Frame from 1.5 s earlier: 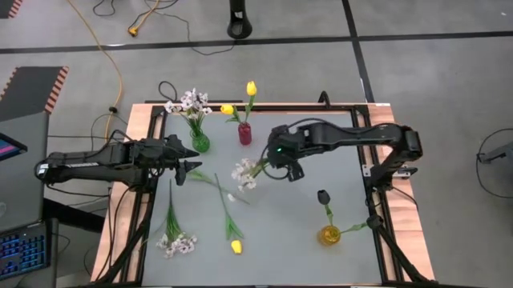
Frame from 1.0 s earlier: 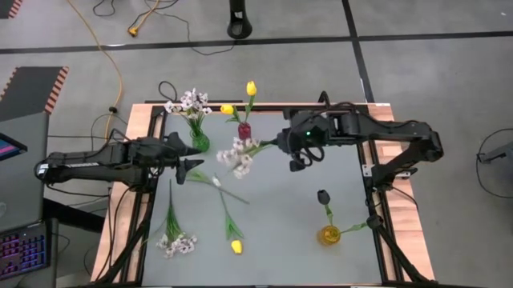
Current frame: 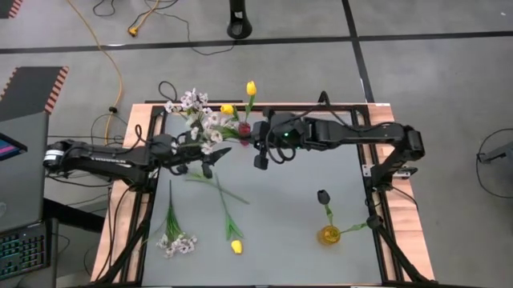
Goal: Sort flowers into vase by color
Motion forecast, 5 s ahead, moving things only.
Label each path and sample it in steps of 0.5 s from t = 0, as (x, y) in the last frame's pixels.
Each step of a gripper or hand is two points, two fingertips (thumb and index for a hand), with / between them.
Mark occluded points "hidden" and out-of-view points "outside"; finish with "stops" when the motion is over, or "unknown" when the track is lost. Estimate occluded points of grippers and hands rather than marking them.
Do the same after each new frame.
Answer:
white flower bunch: (215, 130) (211, 132) (206, 134) (202, 137) (184, 128) (166, 120) (154, 116) (164, 117) (176, 113) (185, 110) (187, 113)
robot's left gripper: (229, 137)/(232, 147) (228, 135)/(231, 145) (229, 136)/(231, 146) (230, 140)/(230, 142) (225, 138)/(225, 138) (195, 122)/(195, 122) (178, 117)/(178, 117) (183, 120)/(183, 120) (186, 116)/(186, 116) (188, 115)/(191, 117) (185, 118)/(192, 124)
robot's right gripper: (242, 139)/(242, 138) (234, 145)/(234, 144) (231, 148)/(231, 147) (229, 147)/(229, 145) (231, 152)/(233, 144) (236, 156)/(238, 147) stops

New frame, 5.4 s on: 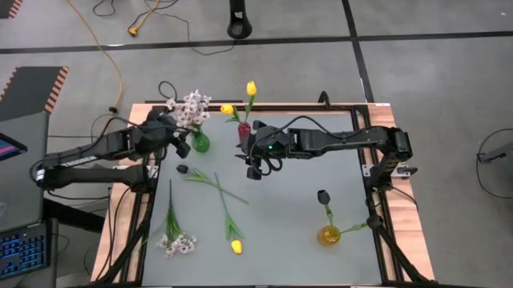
black tulip: (207, 181) (207, 181) (207, 181) (207, 181) (207, 181) (207, 181) (206, 183) (208, 182) (217, 177) (236, 176) (263, 164)
robot's left gripper: (183, 122)/(190, 129) (176, 134)/(181, 141) (182, 149)/(185, 157) (183, 155)/(187, 162) stops
robot's right gripper: (236, 156)/(238, 147) (236, 156)/(237, 148) (233, 165)/(234, 157) (221, 180)/(222, 172) (211, 188)/(212, 180) (212, 189)/(213, 182) (215, 186)/(215, 185) (216, 185)/(217, 185) (227, 178)/(227, 177) (245, 176)/(245, 176) (269, 173)/(269, 173)

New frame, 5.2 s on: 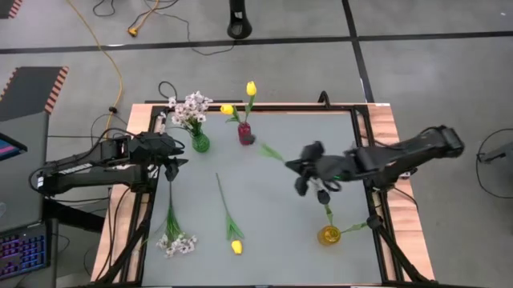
black tulip: (274, 155) (307, 149) (320, 145) (320, 144) (319, 145) (317, 148) (314, 152) (306, 161) (300, 165) stops
robot's left gripper: (184, 153)/(188, 160) (185, 152)/(189, 159) (195, 143)/(198, 151) (228, 143)/(229, 154) (247, 146)/(247, 157) (274, 161)/(274, 174) (304, 157)/(306, 170) (308, 156)/(310, 168) (307, 159)/(310, 171) (309, 166)/(309, 169) (309, 168)/(309, 169)
robot's right gripper: (285, 165)/(286, 165) (316, 165)/(316, 165) (328, 163)/(328, 162) (328, 163)/(328, 162) (327, 164)/(328, 163) (325, 166)/(326, 165) (324, 167)/(324, 167) (320, 173)/(320, 172) (311, 178)/(311, 177) (310, 178)/(311, 177) (307, 172)/(310, 168)

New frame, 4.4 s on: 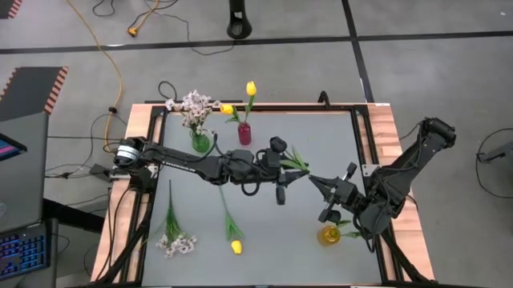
black tulip: (298, 164) (298, 166) (298, 168) (298, 170) (300, 190) (305, 200) (313, 207) (318, 212) (318, 207) stops
person's hand: outside outside outside outside outside outside outside outside (251, 6)/(245, 10) (326, 31)/(320, 37) (366, 53)/(359, 59)
robot's left gripper: (308, 164)/(309, 169) (309, 168)/(309, 169) (309, 168)/(309, 169) (307, 177)/(307, 178) (307, 200)/(307, 200) (308, 208)/(308, 208) (319, 218)/(319, 218) (325, 218)/(324, 218) (325, 213)/(325, 213) stops
robot's right gripper: (311, 178)/(311, 177) (308, 173)/(310, 170) (308, 174)/(315, 164) (324, 161)/(331, 150) (331, 139)/(339, 129) (334, 121)/(344, 114) (330, 116)/(340, 109) (330, 119)/(340, 113) stops

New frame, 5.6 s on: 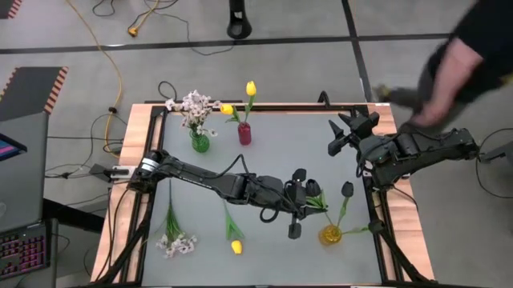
black tulip: (318, 202) (321, 204) (322, 204) (323, 204) (324, 206) (325, 212) (331, 216) stops
person's hand: (426, 113)/(417, 122) (472, 186)/(474, 196) outside outside outside outside outside outside outside outside outside
robot's left gripper: (327, 208)/(327, 210) (330, 212)/(330, 214) (331, 209)/(331, 211) (330, 210)/(330, 212) (330, 210)/(330, 212) (330, 209)/(329, 216) (320, 208)/(319, 219) (272, 187)/(270, 198) (229, 187)/(227, 197) (230, 201)/(226, 209) (231, 214)/(226, 221)

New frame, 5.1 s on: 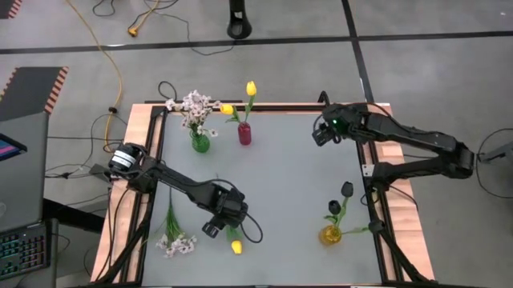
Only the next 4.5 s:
yellow tulip: (229, 221) (231, 220) (237, 214) (244, 194) (250, 167) (255, 140) (261, 113) (260, 109) (259, 105) (258, 102)
robot's left gripper: (233, 216)/(227, 223) (232, 216)/(229, 220) (232, 215)/(232, 216) (241, 194)/(241, 194) (260, 151)/(260, 151) (262, 123)/(262, 123) (261, 111)/(261, 111) (258, 106)/(258, 106) stops

